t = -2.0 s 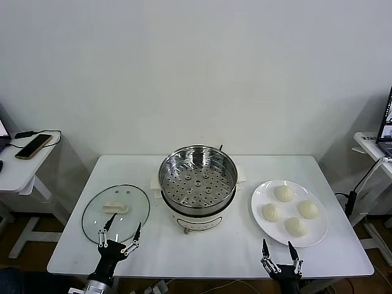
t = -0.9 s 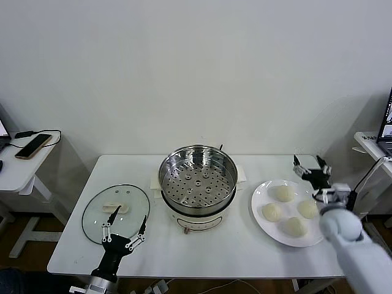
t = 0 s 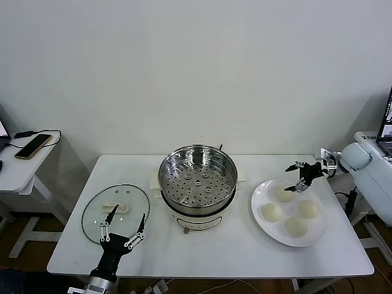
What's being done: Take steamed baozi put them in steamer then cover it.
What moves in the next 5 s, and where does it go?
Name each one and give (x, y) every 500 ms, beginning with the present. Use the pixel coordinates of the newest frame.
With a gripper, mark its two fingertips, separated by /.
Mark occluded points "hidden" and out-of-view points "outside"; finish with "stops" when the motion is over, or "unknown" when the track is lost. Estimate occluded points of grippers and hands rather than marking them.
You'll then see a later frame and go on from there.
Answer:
white baozi: (284, 194) (284, 194) (284, 194) (275, 178) (253, 159) (232, 162) (210, 165) (197, 166) stops
robot's left gripper: (117, 206)/(144, 215) (115, 206)/(143, 215) (114, 205)/(142, 214) (114, 204)/(142, 212) (115, 204)/(143, 213) (114, 202)/(143, 211) (113, 201)/(142, 210) (112, 200)/(141, 208) (113, 198)/(142, 207) stops
robot's right gripper: (290, 175)/(290, 194) (288, 183)/(292, 201) (285, 187)/(289, 202) (278, 172)/(284, 185) (232, 139)/(244, 151) (202, 151)/(218, 157) (194, 162)/(210, 166) (191, 162)/(212, 168) (207, 145)/(226, 158) (261, 154)/(272, 173) (274, 187)/(282, 207)

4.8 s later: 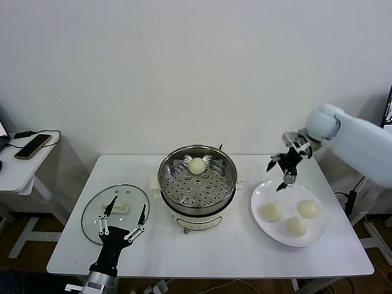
white baozi: (272, 212) (272, 212) (272, 212) (272, 209) (261, 180) (230, 164) (197, 170) (185, 177) (180, 180) (178, 182) (178, 182)
robot's right gripper: (272, 175)/(281, 195) (275, 200)/(281, 220) (273, 203)/(279, 223) (274, 203)/(278, 218) (266, 172)/(272, 185) (227, 154)/(233, 168) (196, 164)/(201, 178) (182, 171)/(186, 185) (178, 172)/(184, 191) (195, 159)/(204, 177) (258, 157)/(269, 177)

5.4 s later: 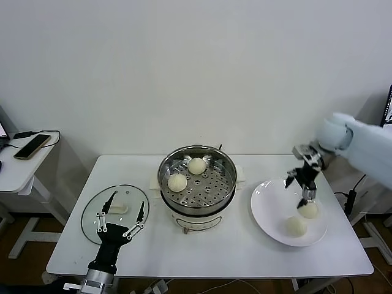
white baozi: (296, 226) (296, 226) (296, 226) (284, 197) (255, 182) (221, 189) (199, 195) stops
robot's right gripper: (291, 189)/(302, 210) (297, 213)/(307, 234) (296, 218)/(303, 237) (289, 197)/(297, 212) (235, 151)/(250, 163) (196, 178)/(215, 182) (194, 197)/(213, 197) (191, 196)/(215, 195) (219, 161)/(241, 173) (290, 157)/(302, 176) (312, 187)/(319, 206)

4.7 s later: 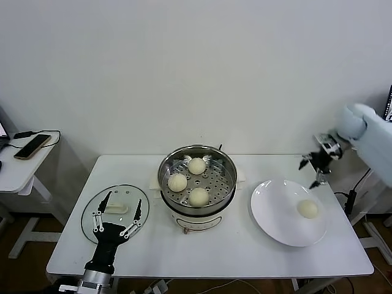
white baozi: (308, 209) (308, 209) (308, 209) (304, 197) (276, 174) (240, 161) (227, 169) (214, 177) stops
robot's left gripper: (109, 193)/(140, 201) (108, 194)/(139, 202) (108, 194)/(139, 202) (109, 194)/(140, 201) (110, 192)/(140, 200) (110, 192)/(140, 200) (109, 192)/(140, 200) (107, 192)/(138, 199) (106, 192)/(137, 199) (106, 190)/(137, 198) (104, 185)/(135, 192)
robot's right gripper: (304, 169)/(313, 189) (310, 192)/(317, 211) (308, 200)/(315, 219) (310, 198)/(316, 213) (280, 163)/(287, 176) (232, 153)/(239, 167) (216, 164)/(223, 177) (215, 171)/(222, 183) (213, 169)/(222, 185) (206, 144)/(214, 164) (233, 79)/(220, 101)

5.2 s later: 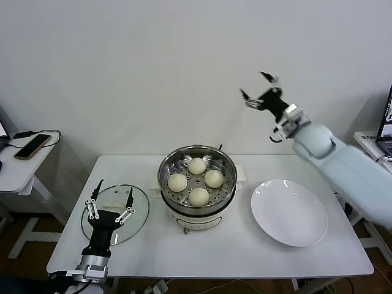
glass lid with white handle: (116, 214) (116, 214) (116, 214) (116, 214) (116, 214) (114, 214) (112, 213) (115, 196) (125, 170) (164, 170) (199, 171)
robot's left gripper: (102, 182)/(133, 190) (104, 180)/(127, 191) (109, 196)/(116, 209) (110, 199)/(112, 212) (112, 193)/(114, 206) (114, 189)/(117, 202) (114, 194)/(116, 200) (106, 187)/(107, 189) (112, 149)/(113, 151) (168, 147)/(169, 149) (194, 147)/(195, 149)
robot's right gripper: (261, 72)/(241, 90) (311, 118)/(284, 123) (325, 164)/(299, 162) (327, 182)/(300, 179) (326, 189)/(300, 186) (328, 191)/(302, 187) (327, 188)/(300, 185) (326, 187)/(299, 184) (325, 184)/(299, 182) (324, 186)/(298, 183) (321, 188)/(296, 185)

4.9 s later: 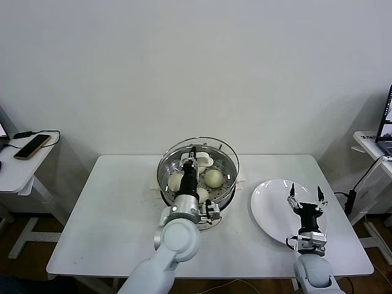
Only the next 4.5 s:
robot's left gripper: (192, 146)/(193, 149) (199, 149)/(200, 151) (201, 150)/(201, 152) (199, 151)/(199, 154) (197, 153)/(197, 156) (198, 152)/(198, 156) (198, 147)/(199, 162) (192, 150)/(195, 169) (151, 132)/(169, 150) (115, 147)/(139, 155)
robot's right gripper: (321, 188)/(296, 184) (322, 189)/(296, 186) (322, 189)/(297, 186) (321, 189)/(296, 186) (320, 189)/(295, 186) (320, 188)/(294, 185) (320, 188)/(294, 185) (318, 187)/(292, 184) (311, 189)/(286, 187) (302, 195)/(279, 194)

